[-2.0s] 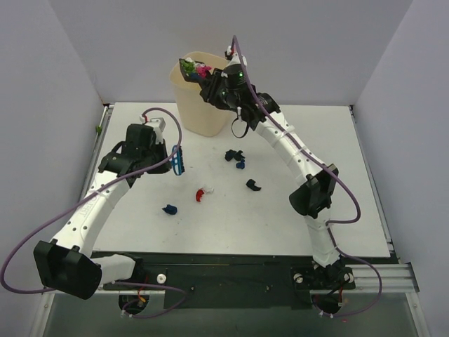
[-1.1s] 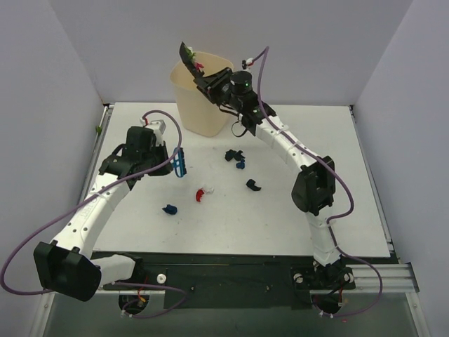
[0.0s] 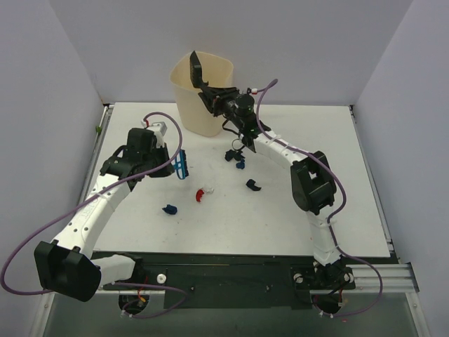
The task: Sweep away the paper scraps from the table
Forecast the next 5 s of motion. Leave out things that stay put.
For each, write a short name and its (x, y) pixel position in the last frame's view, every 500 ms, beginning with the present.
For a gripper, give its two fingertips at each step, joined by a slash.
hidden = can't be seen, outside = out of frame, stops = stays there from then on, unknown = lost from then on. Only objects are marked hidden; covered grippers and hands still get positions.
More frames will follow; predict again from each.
black slotted scoop: (200, 77) (200, 77) (201, 77) (200, 71) (198, 65) (233, 103) (267, 168) (271, 200) (266, 201) (262, 197) (256, 191)
blue hand brush: (179, 164) (180, 165) (180, 165) (180, 165) (181, 165) (183, 164) (200, 150) (211, 143) (222, 146) (231, 150) (235, 160)
large black paper scrap: (234, 155) (234, 155) (234, 155) (234, 155) (234, 155) (234, 155) (234, 155) (234, 155) (234, 155) (234, 155) (238, 165)
small black paper scrap: (253, 185) (253, 185) (253, 185) (253, 185) (253, 185) (253, 185) (253, 185) (253, 185) (252, 184) (249, 181) (243, 178)
robot's left gripper: (173, 169)/(173, 169) (173, 170)/(173, 170) (173, 170)/(174, 170) (173, 170)/(174, 170) (174, 171)/(175, 171) (176, 170)/(177, 170) (192, 153)/(192, 153) (210, 141)/(210, 141) (215, 145)/(216, 146) (225, 152)/(225, 152) (233, 159)/(233, 159)
robot's right gripper: (201, 88)/(200, 92) (201, 88)/(200, 93) (202, 89)/(202, 93) (204, 92)/(203, 97) (198, 74)/(200, 78) (242, 122)/(247, 121) (279, 192)/(285, 191) (281, 217)/(286, 215) (278, 221)/(283, 220) (270, 214)/(275, 213) (265, 206)/(269, 205)

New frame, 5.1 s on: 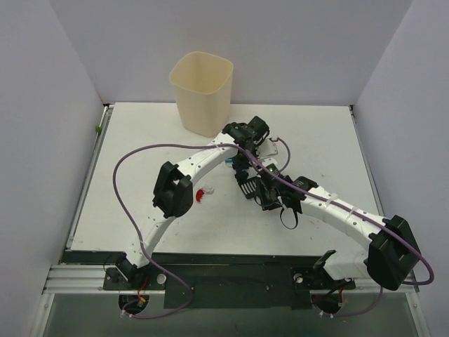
black slotted scoop: (255, 190) (253, 188) (249, 185) (250, 188) (249, 190) (248, 189) (232, 159) (211, 120) (204, 91) (210, 79) (210, 75)
blue hand brush: (236, 161) (245, 174) (245, 173) (239, 158) (222, 143) (190, 140) (174, 145) (165, 154) (166, 160) (170, 162) (173, 164)
large black paper scrap: (239, 167) (244, 182) (242, 180) (242, 183) (241, 183) (241, 180) (223, 150) (203, 110) (196, 82) (203, 70) (207, 70)
small blue paper scrap: (242, 174) (247, 186) (246, 184) (247, 186) (246, 187) (245, 185) (227, 155) (206, 115) (199, 87) (207, 74) (213, 70)
small black paper scrap: (242, 178) (248, 185) (248, 182) (249, 183) (249, 183) (248, 180) (231, 148) (211, 109) (204, 82) (210, 74) (212, 76)
robot's left gripper: (236, 162)/(236, 162) (245, 173)/(245, 174) (243, 171)/(243, 171) (232, 151)/(233, 151) (215, 145)/(216, 146) (183, 144)/(184, 144) (169, 152)/(170, 152) (157, 162)/(158, 162) (161, 167)/(162, 168) (164, 168)/(164, 168) (166, 170)/(167, 171)
robot's right gripper: (263, 204)/(268, 203) (260, 201)/(265, 200) (256, 194)/(261, 192) (258, 202)/(263, 201) (257, 204)/(262, 202) (257, 203)/(262, 202) (244, 179)/(249, 177) (215, 135)/(221, 133) (211, 103)/(216, 102) (208, 93)/(213, 95) (211, 88)/(214, 91)

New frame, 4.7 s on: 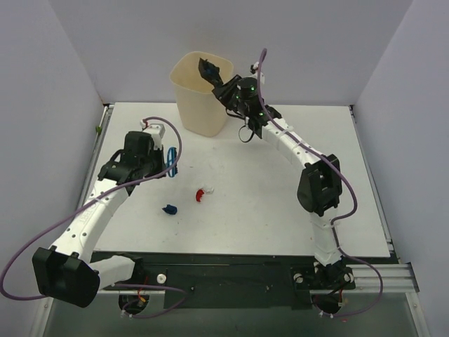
black slotted scoop: (214, 77) (206, 72) (208, 79) (206, 78) (199, 58) (209, 90) (234, 148) (253, 178) (259, 178) (257, 185) (255, 191)
blue hand brush: (171, 162) (174, 166) (175, 166) (175, 165) (175, 165) (171, 164) (152, 166) (143, 197) (167, 211) (177, 195) (187, 178)
blue paper scrap: (170, 209) (170, 209) (170, 209) (170, 209) (170, 209) (170, 209) (170, 209) (170, 209) (176, 209) (189, 205) (202, 200)
red paper scrap: (200, 195) (200, 195) (200, 195) (200, 195) (200, 195) (200, 195) (200, 195) (200, 195) (200, 195) (205, 193) (211, 191)
robot's left gripper: (165, 168)/(165, 168) (167, 172)/(168, 172) (168, 172)/(169, 172) (168, 172)/(169, 172) (168, 171)/(169, 171) (167, 171)/(167, 171) (150, 170)/(151, 170) (139, 192)/(140, 192) (167, 208)/(167, 208) (198, 178)/(199, 178) (189, 164)/(190, 165)
robot's right gripper: (213, 92)/(217, 95) (208, 84)/(210, 88) (208, 90)/(209, 94) (207, 89)/(208, 94) (201, 73)/(203, 77) (202, 106)/(207, 107) (247, 164)/(252, 162) (261, 194)/(266, 192) (267, 195)/(272, 193) (270, 195)/(275, 194) (270, 198)/(275, 196)

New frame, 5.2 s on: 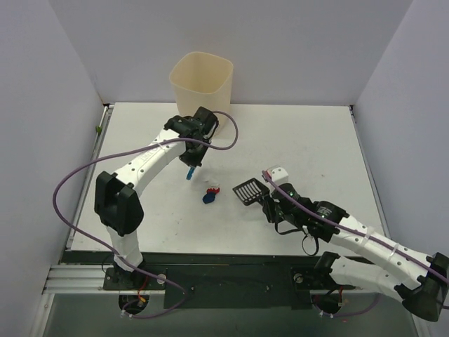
black slotted scoop: (255, 194) (239, 220) (231, 214) (224, 210) (224, 209) (228, 208) (232, 199) (227, 177) (214, 134) (200, 89) (206, 74)
blue hand brush: (192, 170) (199, 168) (207, 175) (209, 181) (214, 190) (220, 195) (206, 177) (171, 172) (162, 176) (164, 176) (167, 178)
blue paper scrap: (208, 198) (208, 198) (208, 198) (209, 198) (212, 200) (221, 206) (225, 199) (217, 176) (203, 131) (187, 83) (199, 68)
red paper scrap: (213, 190) (213, 190) (213, 190) (214, 191) (220, 196) (229, 200) (233, 193) (227, 171) (213, 128) (198, 84) (205, 72)
white paper scrap: (213, 183) (213, 183) (213, 183) (215, 186) (222, 192) (228, 195) (231, 186) (224, 164) (213, 122) (201, 79) (210, 68)
robot's left gripper: (191, 166)/(192, 166) (199, 165)/(200, 166) (209, 172)/(210, 173) (212, 178)/(212, 179) (218, 188)/(218, 189) (220, 188)/(221, 189) (205, 175)/(206, 175) (158, 172)/(159, 172) (158, 184)/(159, 183) stops
robot's right gripper: (264, 209)/(269, 207) (251, 233)/(255, 229) (243, 226)/(248, 224) (233, 222)/(238, 220) (236, 219)/(241, 217) (239, 222)/(244, 219) (245, 219)/(250, 217) (239, 206)/(244, 203) (225, 153)/(231, 151) (205, 107)/(211, 106) (209, 88)/(214, 91)

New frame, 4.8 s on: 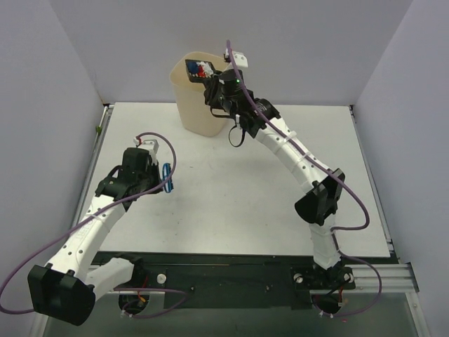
black slotted scoop: (203, 74) (211, 73) (206, 72) (205, 73) (196, 59) (246, 100) (270, 154) (266, 166) stops
blue hand brush: (166, 178) (167, 178) (168, 178) (168, 178) (169, 178) (170, 179) (174, 183) (175, 184) (176, 184) (197, 181) (211, 167)
blue paper scrap: (193, 68) (211, 68) (215, 79) hidden hidden hidden hidden hidden hidden hidden hidden
red paper scrap: (201, 71) (214, 73) hidden hidden hidden hidden hidden hidden hidden hidden hidden
white paper scrap: (207, 69) (217, 67) hidden hidden hidden hidden hidden hidden hidden hidden hidden
robot's left gripper: (161, 184)/(161, 184) (162, 185)/(162, 185) (162, 185)/(163, 185) (162, 185)/(163, 185) (163, 185)/(163, 185) (163, 185)/(164, 185) (168, 188)/(168, 188) (169, 189)/(169, 189) (169, 189)/(169, 189) (189, 184)/(190, 184) (191, 158)/(204, 152)
robot's right gripper: (207, 94)/(212, 94) (212, 86)/(214, 90) (208, 83)/(209, 87) (208, 87)/(209, 92) (200, 69)/(202, 73) (255, 118)/(260, 118) (274, 174)/(280, 174) (266, 171)/(271, 171) (262, 168)/(272, 168) (271, 169)/(285, 170) (276, 174)/(289, 175)

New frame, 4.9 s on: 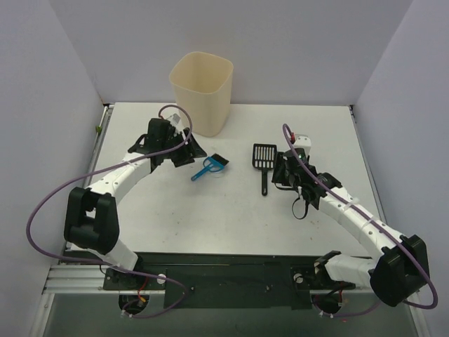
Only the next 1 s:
robot's left gripper: (194, 160)/(206, 154) (167, 161)/(187, 157) (146, 166)/(169, 164)
robot's right gripper: (276, 173)/(289, 174) (279, 173)/(306, 177) (300, 185)/(327, 193)

